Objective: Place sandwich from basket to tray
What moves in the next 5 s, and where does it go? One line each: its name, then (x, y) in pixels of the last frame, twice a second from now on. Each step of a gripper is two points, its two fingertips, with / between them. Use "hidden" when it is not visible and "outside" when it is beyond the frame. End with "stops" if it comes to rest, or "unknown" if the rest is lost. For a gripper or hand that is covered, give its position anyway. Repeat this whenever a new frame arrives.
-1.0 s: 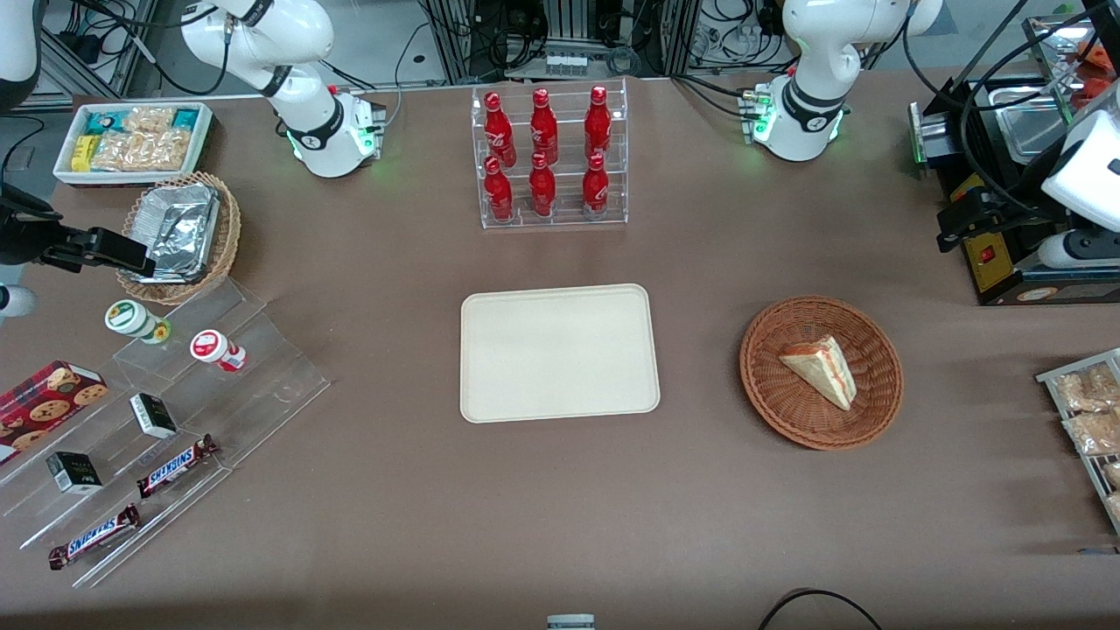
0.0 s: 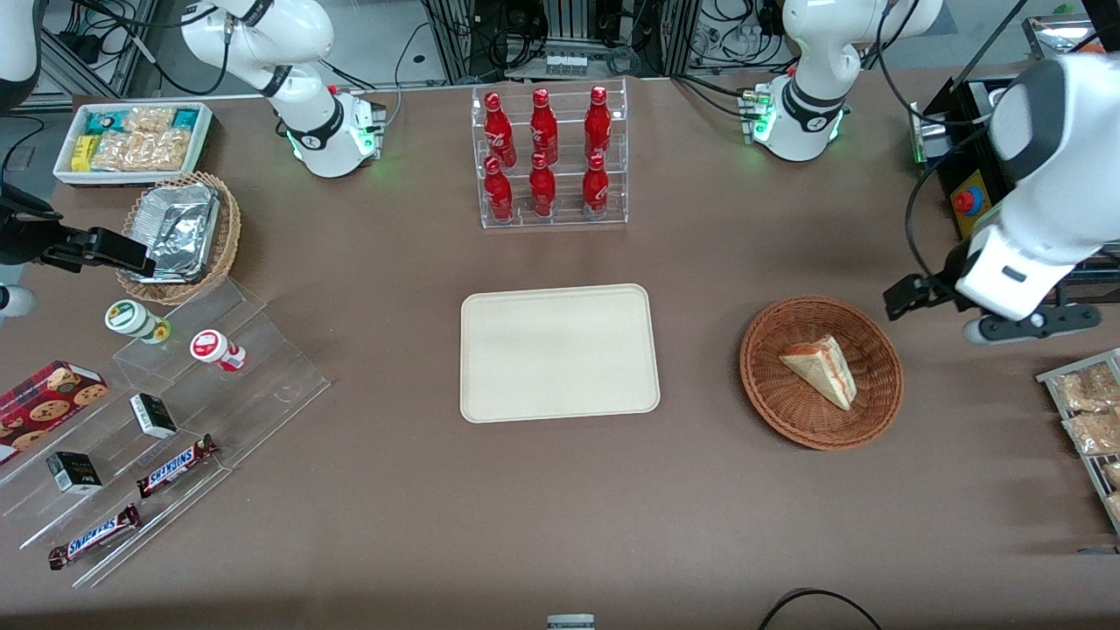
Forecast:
triangular sandwich: (823, 371) (823, 371) (823, 371) (823, 372) (823, 377) (844, 368) (791, 350) (690, 339) (600, 336) (561, 350) (556, 352)
gripper: (892, 314)/(955, 305) (852, 349)/(894, 325) (831, 358)/(866, 329) (814, 362)/(847, 335) (813, 365)/(833, 349) (837, 361)/(847, 353) (797, 329)/(806, 325) (682, 304)/(691, 302) (587, 301)/(595, 300) (558, 319)/(566, 318) (548, 320)/(556, 319)

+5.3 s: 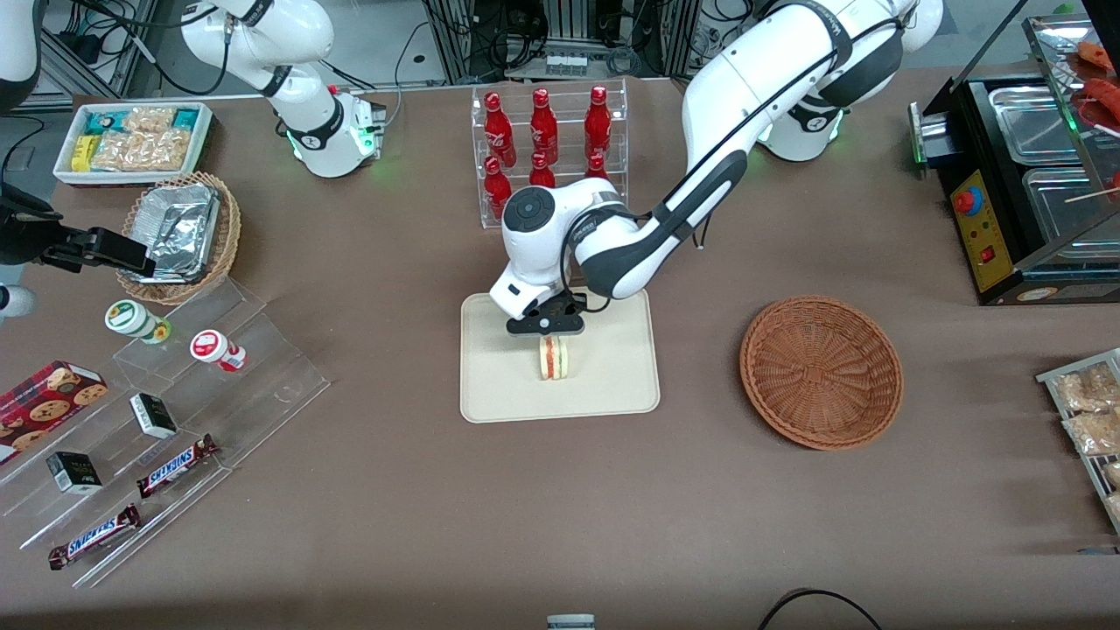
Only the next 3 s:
gripper: (550, 325)/(557, 324) (551, 337)/(565, 336) (526, 337)/(574, 331) (570, 323)/(625, 305) (723, 317)/(785, 294) (860, 271)/(932, 262) (919, 218)/(993, 213)

